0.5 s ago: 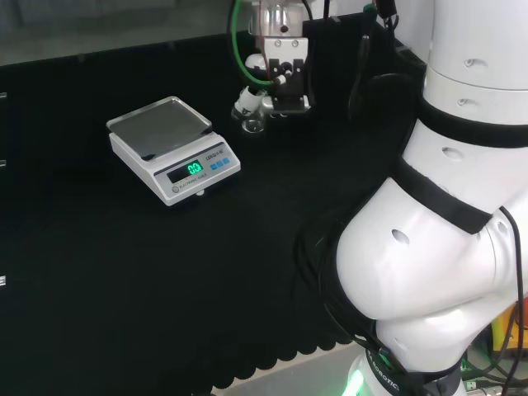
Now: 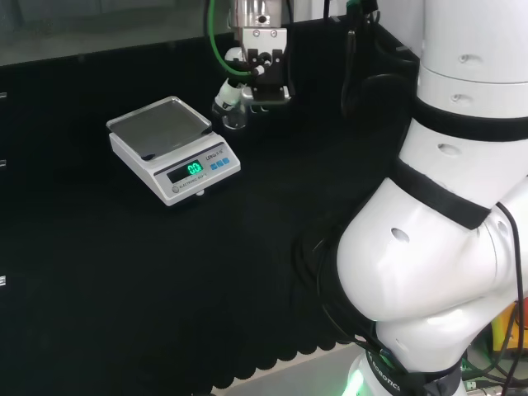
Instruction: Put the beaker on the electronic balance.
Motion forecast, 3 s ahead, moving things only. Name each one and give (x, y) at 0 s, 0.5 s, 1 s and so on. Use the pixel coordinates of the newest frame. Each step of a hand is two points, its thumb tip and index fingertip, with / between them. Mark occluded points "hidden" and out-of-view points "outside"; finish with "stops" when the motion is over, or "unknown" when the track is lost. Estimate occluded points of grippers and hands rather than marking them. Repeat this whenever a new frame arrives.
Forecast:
clear glass beaker: (233, 111) (211, 98) (189, 89) (174, 102) (159, 114) (150, 121) (150, 117)
robot hand: (219, 111)/(240, 99) (196, 97)/(217, 86) (175, 89)/(196, 78) (161, 101)/(182, 90) (146, 113)/(167, 102) (135, 116)/(157, 103) (129, 107)/(155, 90)

